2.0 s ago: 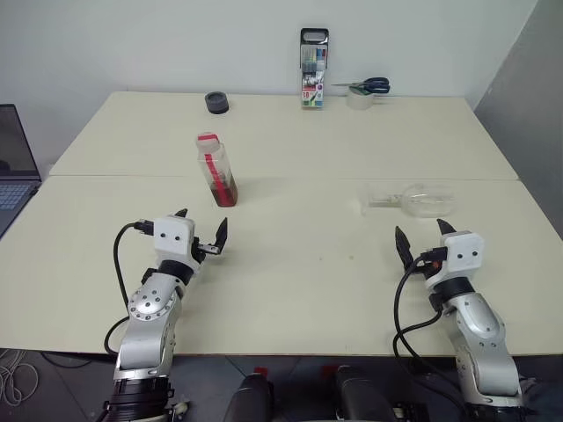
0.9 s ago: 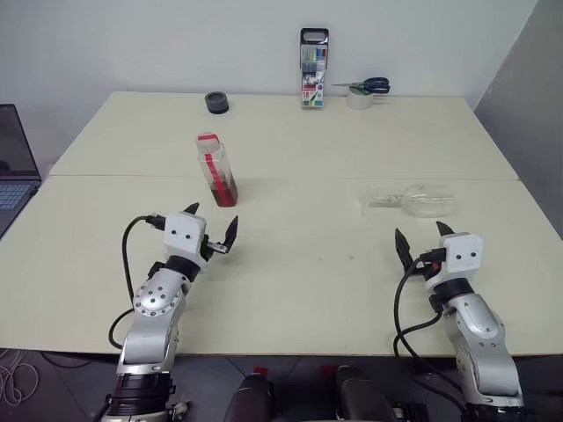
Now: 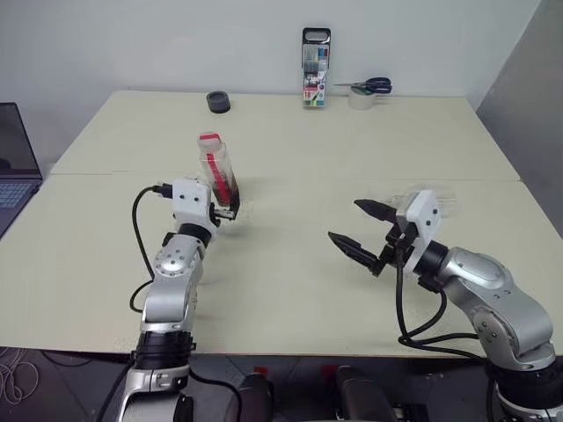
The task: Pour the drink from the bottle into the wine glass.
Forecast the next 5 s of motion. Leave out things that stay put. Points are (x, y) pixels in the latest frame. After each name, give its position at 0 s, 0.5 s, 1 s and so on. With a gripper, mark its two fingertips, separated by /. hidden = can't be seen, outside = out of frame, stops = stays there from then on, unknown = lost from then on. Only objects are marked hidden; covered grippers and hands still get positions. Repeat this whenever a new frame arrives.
clear drink bottle with red stripe: (218, 173) (218, 173) (218, 173) (220, 172) (220, 172) (252, 185) (328, 220) stops
bottle cap with red stripe: (209, 141) (209, 141) (209, 141) (210, 140) (212, 141) (245, 154) (331, 188) (333, 195) stops
left gripper: (199, 180)/(238, 188) (197, 167)/(237, 171) (197, 152)/(238, 154) (197, 149)/(238, 151) (205, 151)/(230, 152) (238, 162)/(266, 168) (340, 195)/(345, 220) (341, 200)/(346, 225) stops
right gripper: (328, 232)/(354, 201) (317, 229)/(341, 195) (311, 222)/(335, 186) (311, 221)/(333, 185) (311, 219)/(335, 184) (334, 200)/(364, 164) (317, 203)/(348, 171) (311, 201)/(339, 174) (313, 197)/(337, 177) (313, 197)/(340, 176) (312, 197)/(344, 174)

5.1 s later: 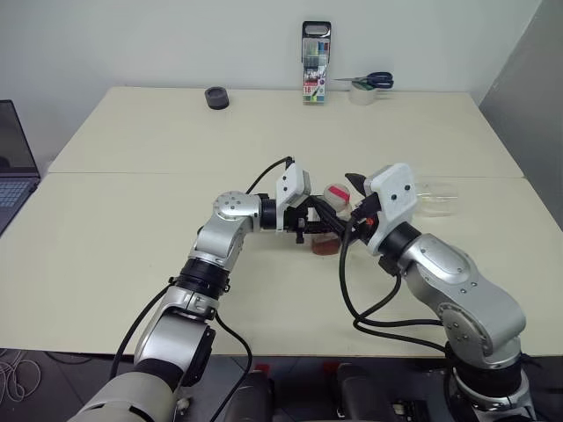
right gripper: (312, 197)/(345, 174) (316, 192)/(339, 180) (322, 194)/(344, 171) (326, 197)/(352, 161) (315, 191)/(353, 172) (318, 191)/(337, 178) (321, 204)/(332, 178) (320, 201)/(347, 164) (320, 196)/(349, 161) (328, 205)/(357, 168) (319, 204)/(347, 168)

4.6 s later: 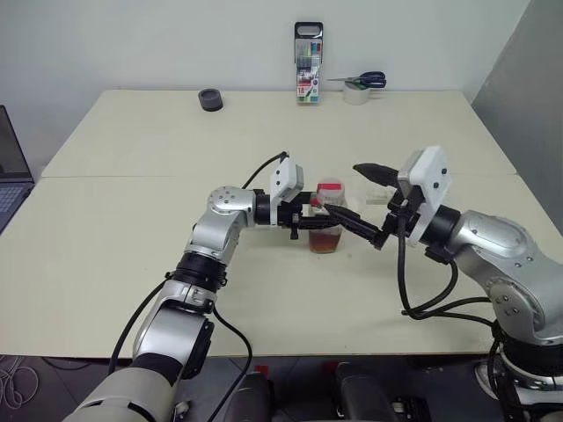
clear drink bottle with red stripe: (326, 221) (326, 220) (327, 220) (328, 221) (328, 223) (327, 226) (319, 220) (284, 197) (237, 181) (207, 182) (176, 183)
bottle cap with red stripe: (330, 191) (330, 190) (330, 190) (332, 191) (332, 193) (342, 187) (389, 204) (434, 262) (437, 264) hidden hidden
left gripper: (339, 196)/(344, 220) (339, 196)/(344, 220) (339, 195)/(345, 221) (340, 196)/(346, 222) (340, 199)/(347, 224) (339, 203)/(346, 227) (329, 198)/(337, 221) (288, 175)/(302, 193) (234, 159)/(254, 172) (199, 163)/(223, 171) (165, 166)/(192, 170)
right gripper: (324, 205)/(353, 167) (318, 204)/(346, 168) (314, 205)/(341, 171) (315, 204)/(338, 175) (316, 199)/(331, 178) (326, 194)/(341, 173) (373, 205)/(391, 193) (416, 262)/(439, 253) (394, 266)/(425, 245) (339, 249)/(366, 221) (285, 231)/(308, 197)

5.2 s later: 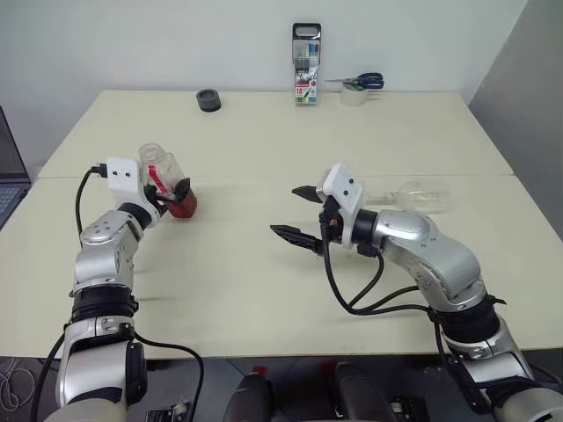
clear drink bottle with red stripe: (168, 182) (172, 181) (176, 179) (177, 178) (172, 181) (167, 183) (162, 185) (160, 185) (156, 187) (159, 186) (161, 185)
bottle cap with red stripe: hidden hidden hidden (437, 266) hidden hidden hidden hidden (425, 258) (429, 261) (430, 262)
clear wine glass: (407, 197) (410, 198) (413, 199) (413, 200) (409, 198) (406, 196) (403, 194) (385, 176) (365, 173) (309, 178) (279, 181)
left gripper: (150, 173)/(189, 178) (175, 191)/(212, 202) (200, 210)/(236, 225) (247, 219)/(275, 244) (259, 216)/(280, 248) (270, 214)/(285, 251) (279, 212)/(289, 253) (276, 212)/(288, 251) (261, 213)/(278, 248) (216, 208)/(241, 236) (190, 201)/(221, 228)
right gripper: (270, 227)/(291, 191) (291, 233)/(316, 205) (313, 239)/(341, 218) (339, 236)/(369, 230) (348, 215)/(374, 213) (358, 194)/(378, 196) (367, 181)/(378, 182) (360, 189)/(371, 186) (348, 195)/(358, 191) (301, 201)/(310, 197) (273, 204)/(282, 200)

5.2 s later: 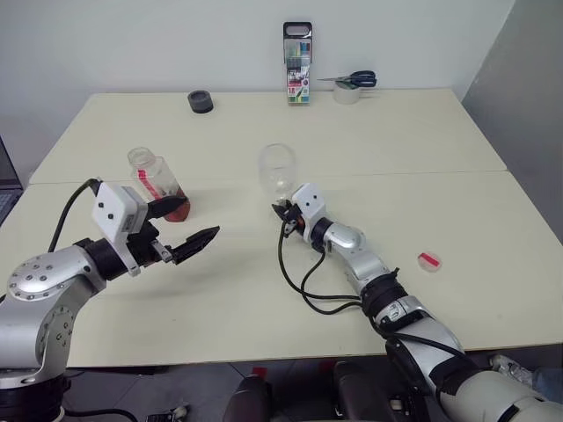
clear drink bottle with red stripe: (159, 186) (159, 186) (159, 186) (162, 184) (173, 180) (173, 180) (173, 180) (173, 180) (183, 178) (230, 137) (251, 121)
clear wine glass: (280, 183) (281, 184) (281, 184) (284, 184) (293, 184) (293, 184) (293, 184) (293, 184) (295, 184) (294, 184) (289, 184)
left gripper: (188, 200)/(220, 227) (194, 186)/(225, 216) (195, 182)/(228, 210) (189, 196)/(225, 215) (161, 227)/(201, 233) (157, 211)/(197, 216) (153, 195)/(192, 199) (160, 185)/(199, 188) (172, 178)/(198, 185) (217, 139)/(241, 152) (242, 109)/(258, 133)
right gripper: (272, 205)/(281, 200) (263, 215)/(291, 193) (285, 219)/(309, 197) (311, 238)/(333, 210) (303, 249)/(322, 212) (299, 250)/(318, 211) (295, 251)/(313, 210) (293, 247)/(312, 207) (292, 240)/(314, 201) (313, 217)/(339, 182) (325, 207)/(352, 176)

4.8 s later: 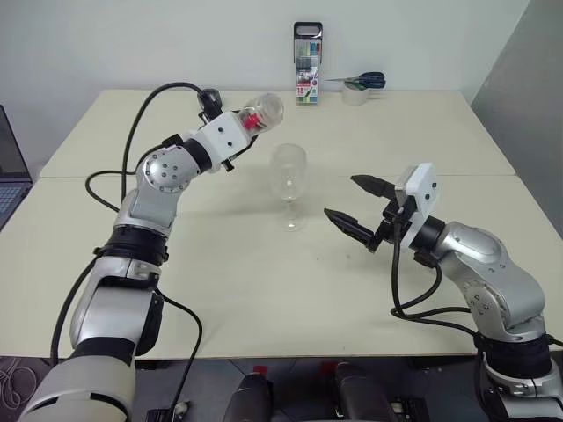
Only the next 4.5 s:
clear drink bottle with red stripe: (251, 121) (251, 120) (251, 115) (250, 109) (250, 106) (251, 102) (252, 101) (252, 104) (242, 118) (193, 156)
left gripper: (238, 112)/(260, 132) (248, 104)/(254, 134) (249, 94)/(250, 128) (247, 87)/(248, 122) (246, 82)/(247, 118) (247, 77)/(248, 113) (247, 76)/(248, 112) (247, 80)/(249, 116) (239, 99)/(244, 130) (183, 157)/(208, 167)
right gripper: (324, 209)/(350, 178) (328, 205)/(354, 173) (321, 200)/(347, 165) (313, 200)/(340, 165) (307, 206)/(334, 172) (304, 212)/(330, 178) (301, 215)/(327, 181) (301, 215)/(328, 181) (298, 217)/(324, 183) (283, 232)/(306, 192)

